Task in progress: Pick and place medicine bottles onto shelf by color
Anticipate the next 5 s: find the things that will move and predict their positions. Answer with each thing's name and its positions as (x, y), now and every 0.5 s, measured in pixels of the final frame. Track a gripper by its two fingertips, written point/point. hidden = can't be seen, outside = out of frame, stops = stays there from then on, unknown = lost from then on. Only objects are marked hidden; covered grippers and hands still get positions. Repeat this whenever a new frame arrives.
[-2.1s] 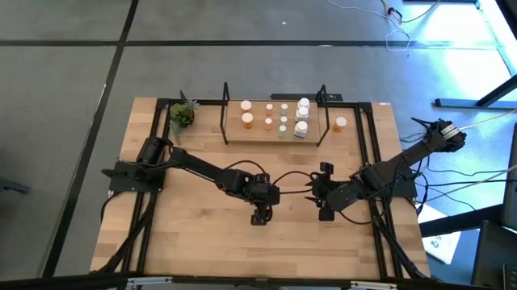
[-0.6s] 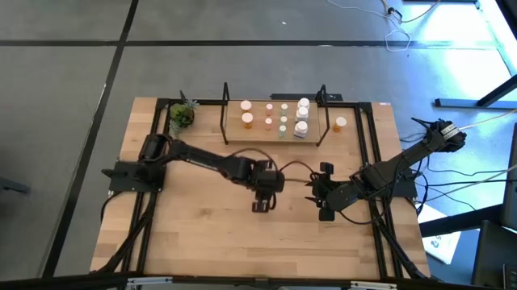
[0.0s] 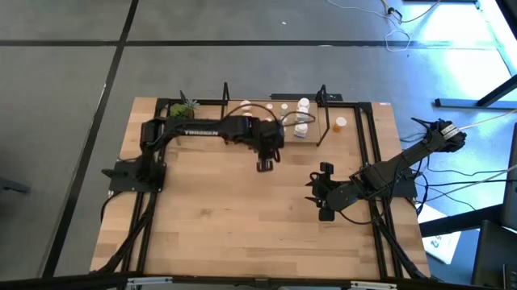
robot's left gripper: (273, 150)/(273, 155) (270, 133)/(271, 138) (270, 135)/(271, 140) (270, 131)/(271, 136) stops
robot's right gripper: (306, 197)/(306, 186) (305, 196)/(306, 185) (305, 196)/(306, 185) (305, 196)/(306, 185) (304, 190)/(306, 178) (304, 186)/(306, 175) stops

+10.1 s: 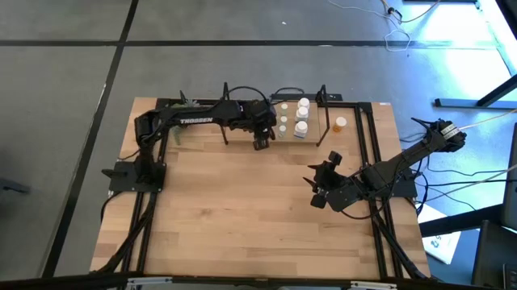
robot's left gripper: (266, 124)/(268, 134) (261, 134)/(262, 146) (250, 163)/(249, 175) (239, 167)/(239, 179) (236, 165)/(236, 177) (236, 165)/(236, 177) (237, 157)/(239, 169) (238, 139)/(242, 150) (237, 131)/(243, 142) stops
robot's right gripper: (304, 177)/(308, 167) (303, 187)/(306, 176) (303, 194)/(304, 183) (299, 195)/(302, 184) (330, 151)/(339, 145) (342, 128)/(353, 125) (339, 120)/(347, 116) (337, 123)/(343, 117) (338, 123)/(344, 116) (341, 122)/(345, 114) (349, 118)/(353, 110)

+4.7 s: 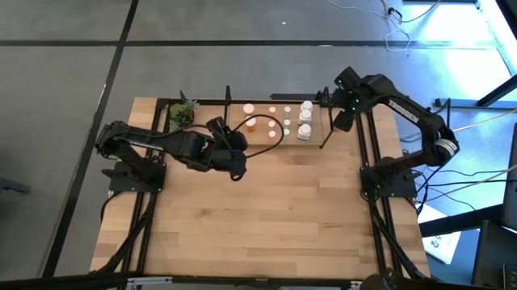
robot's right gripper: (342, 118)/(347, 110) (349, 120)/(353, 111) (343, 117)/(348, 109) (341, 115)/(346, 107) (339, 126)/(343, 118) (339, 125)/(344, 117) (339, 127)/(347, 117) (335, 126)/(344, 115) (334, 126)/(344, 115) (334, 129)/(344, 119) (339, 130)/(345, 124)

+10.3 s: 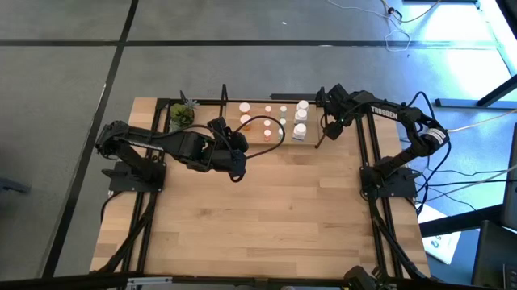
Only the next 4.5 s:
orange pill bottle with white cap: hidden hidden hidden (330, 152) (314, 173) (305, 179) (295, 185) stops
robot's left gripper: (238, 134)/(243, 145) (238, 134)/(243, 145) (238, 134)/(243, 145) (238, 134)/(243, 145) (238, 134)/(243, 145) (238, 134)/(243, 145) (240, 134)/(245, 145) (240, 134)/(245, 145) (242, 142)/(246, 154) (253, 168)/(255, 181)
robot's right gripper: (335, 130)/(341, 123) (338, 130)/(346, 124) (342, 138)/(349, 132) (331, 156)/(336, 148) (313, 177)/(314, 166) (296, 190)/(296, 179) (294, 192)/(294, 181) (295, 193)/(295, 180) (298, 193)/(298, 178) (309, 186)/(311, 170)

